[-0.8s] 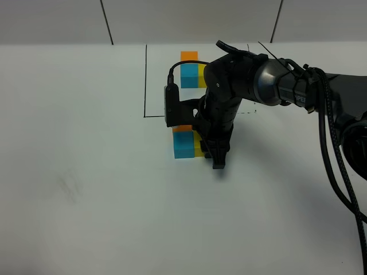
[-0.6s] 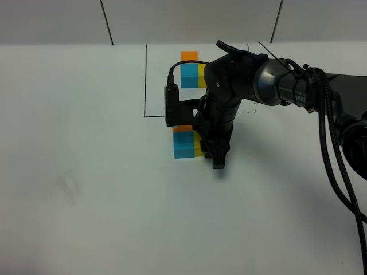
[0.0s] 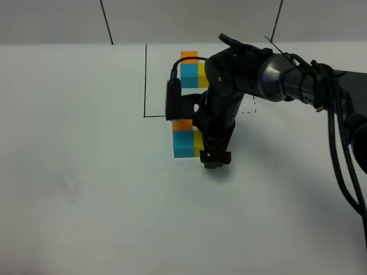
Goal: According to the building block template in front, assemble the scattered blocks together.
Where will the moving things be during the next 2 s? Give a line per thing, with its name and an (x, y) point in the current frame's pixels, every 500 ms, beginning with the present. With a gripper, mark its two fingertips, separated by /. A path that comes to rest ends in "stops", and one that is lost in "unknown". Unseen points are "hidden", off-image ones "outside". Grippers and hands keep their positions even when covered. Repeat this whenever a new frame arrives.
black robot gripper: (208, 165)/(205, 130) (237, 116)/(235, 93) outside outside outside

